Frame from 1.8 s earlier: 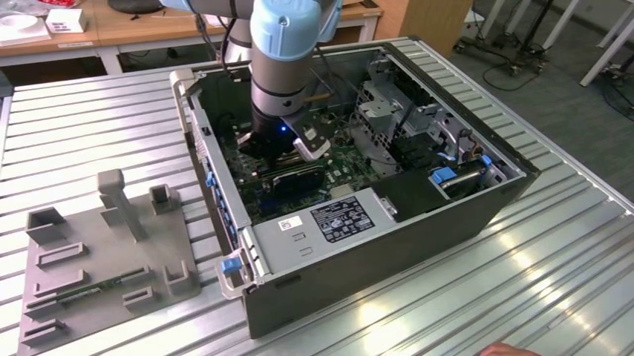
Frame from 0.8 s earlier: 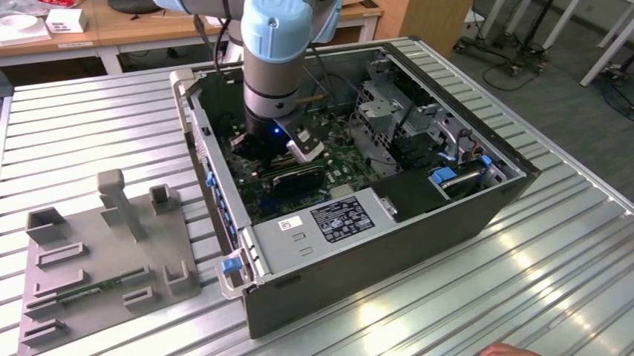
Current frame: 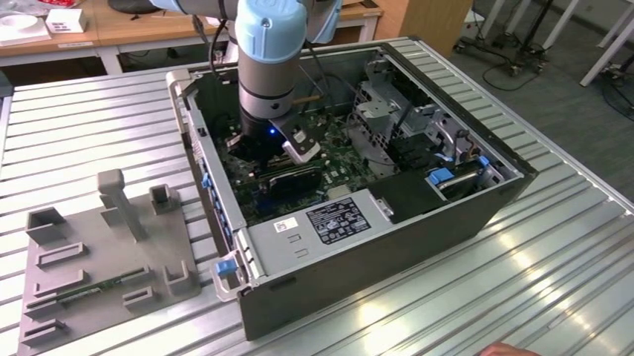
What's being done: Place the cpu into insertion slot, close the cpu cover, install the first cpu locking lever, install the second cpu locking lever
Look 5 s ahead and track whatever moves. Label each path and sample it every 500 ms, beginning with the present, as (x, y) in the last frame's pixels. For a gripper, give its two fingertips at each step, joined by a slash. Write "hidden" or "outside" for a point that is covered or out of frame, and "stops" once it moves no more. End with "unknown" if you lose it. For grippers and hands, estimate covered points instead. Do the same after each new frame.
gripper: (264, 170)/(264, 170) (264, 169)/(264, 169) (265, 168)/(265, 168) (265, 166)/(265, 166) (266, 164)/(265, 164) (268, 164)/(267, 164) (271, 167)/(270, 167) (272, 167)/(272, 167) (273, 167)/(273, 167) (278, 166)/(277, 166) (282, 164)/(282, 164)

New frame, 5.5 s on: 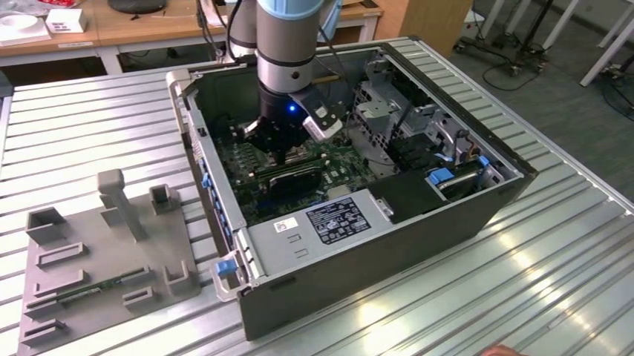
gripper: (282, 164)/(282, 164) (282, 163)/(282, 163) (283, 160)/(283, 160) (289, 158)/(289, 158) (289, 152)/(289, 152) (290, 147)/(290, 148) (289, 144)/(288, 144) stops

